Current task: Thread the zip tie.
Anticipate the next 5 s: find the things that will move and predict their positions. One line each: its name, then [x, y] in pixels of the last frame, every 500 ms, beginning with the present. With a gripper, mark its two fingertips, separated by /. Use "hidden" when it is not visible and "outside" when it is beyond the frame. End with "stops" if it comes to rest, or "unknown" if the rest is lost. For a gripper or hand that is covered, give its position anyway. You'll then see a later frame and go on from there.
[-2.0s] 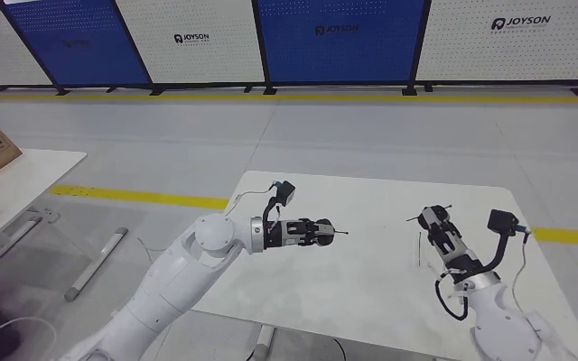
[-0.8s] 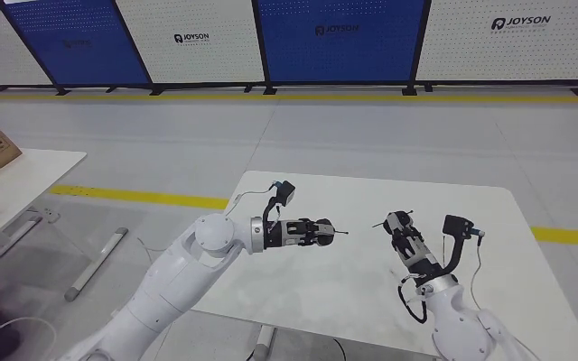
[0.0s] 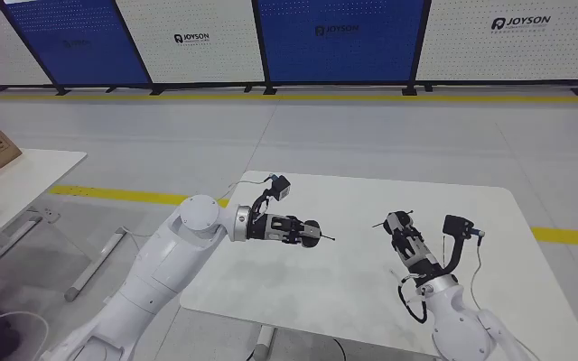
black zip tie: [315, 234] [312, 229] [314, 226] [317, 222] [318, 221] [320, 220] [324, 217] stops
black zip tie: [394, 219] [394, 219] [386, 221] [379, 223] [378, 223] [383, 219] [385, 216] [377, 214] [370, 212] [368, 211] [365, 211]
robot's left gripper: [324, 234]/[324, 234] [319, 230]/[319, 229] [325, 219]/[325, 219] [326, 221]/[326, 221] [326, 221]/[326, 221] [326, 221]/[326, 221] [335, 216]/[335, 215] stops
robot's right gripper: [388, 213]/[388, 214] [388, 213]/[388, 214] [388, 213]/[388, 214] [374, 217]/[374, 217] [371, 217]/[371, 217] [381, 210]/[381, 210] [381, 210]/[381, 210] [367, 208]/[367, 208] [368, 206]/[369, 206] [363, 204]/[363, 204] [361, 204]/[361, 204]

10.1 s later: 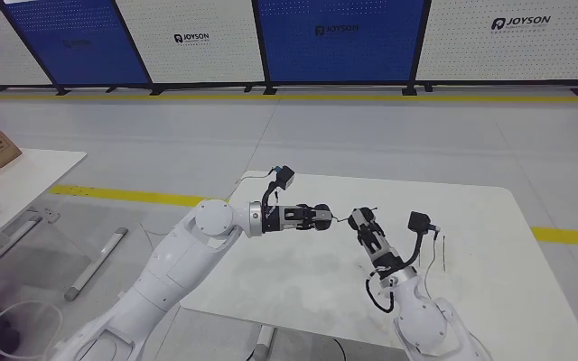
robot's right gripper: [353, 210]/[353, 210] [352, 209]/[353, 209] [352, 210]/[356, 212] [350, 217]/[354, 218] [351, 215]/[351, 215] [345, 215]/[346, 215] [341, 215]/[342, 215] [341, 216]/[341, 216] [345, 217]/[345, 217] stops

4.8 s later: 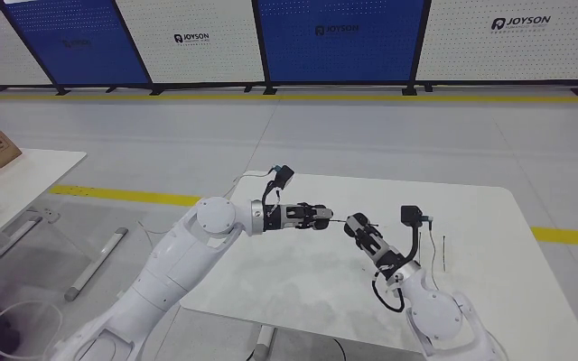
robot's left gripper: [331, 216]/[335, 213] [329, 220]/[335, 217] [330, 223]/[337, 219] [333, 221]/[334, 221] [334, 222]/[334, 222] [333, 223]/[334, 223] [331, 224]/[336, 221] [333, 224]/[334, 224] [333, 226]/[334, 226] stops

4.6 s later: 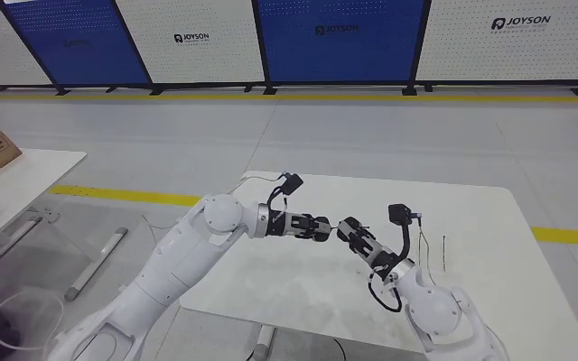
black zip tie: [317, 227] [317, 228] [316, 229] [317, 230] [316, 231] [313, 232] [307, 233] [309, 234] [311, 237] [303, 230] [304, 229]
black zip tie: [348, 227] [347, 228] [347, 229] [349, 229] [351, 229] [355, 230] [359, 231] [353, 231] [353, 230] stops
robot's left gripper: [333, 230]/[334, 230] [333, 231]/[333, 231] [335, 233]/[335, 233] [334, 232]/[335, 232] [334, 233]/[335, 233] [335, 233]/[335, 233] [324, 236]/[325, 236] [326, 236]/[327, 236] [328, 242]/[328, 242] [321, 235]/[321, 235] [323, 230]/[323, 231]

